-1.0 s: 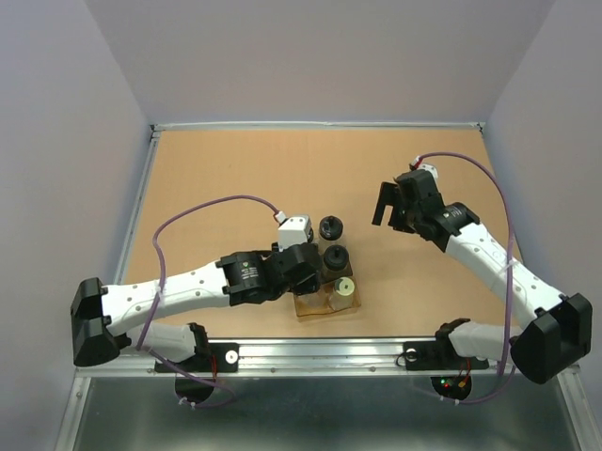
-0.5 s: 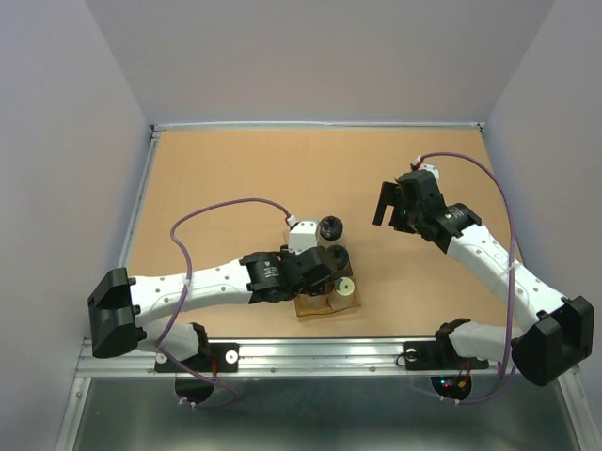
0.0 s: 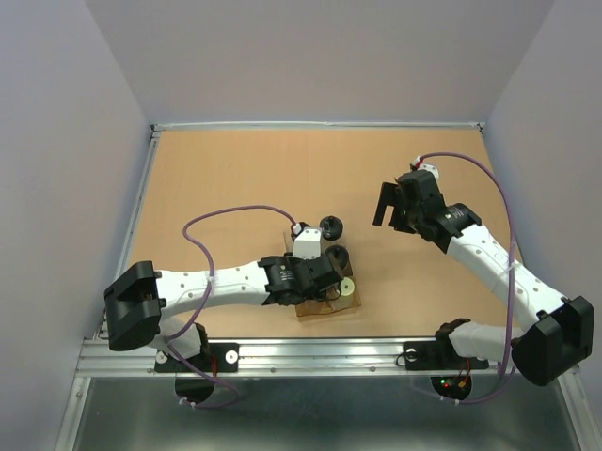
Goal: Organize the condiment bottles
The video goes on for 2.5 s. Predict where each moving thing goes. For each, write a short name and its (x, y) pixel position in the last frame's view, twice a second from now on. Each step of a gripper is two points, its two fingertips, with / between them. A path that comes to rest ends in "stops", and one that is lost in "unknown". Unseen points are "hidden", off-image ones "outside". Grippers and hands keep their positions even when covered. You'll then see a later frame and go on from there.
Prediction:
robot's left gripper: (301, 283)/(319, 284) (297, 283)/(327, 284) (304, 262)/(338, 262) (276, 223)/(307, 223) (278, 211)/(311, 214) (282, 212)/(314, 217)
robot's right gripper: (377, 216)/(409, 223) (376, 217)/(409, 223) (376, 217)/(409, 220) (386, 208)/(418, 208) (395, 228)/(426, 224) (399, 234)/(429, 230)

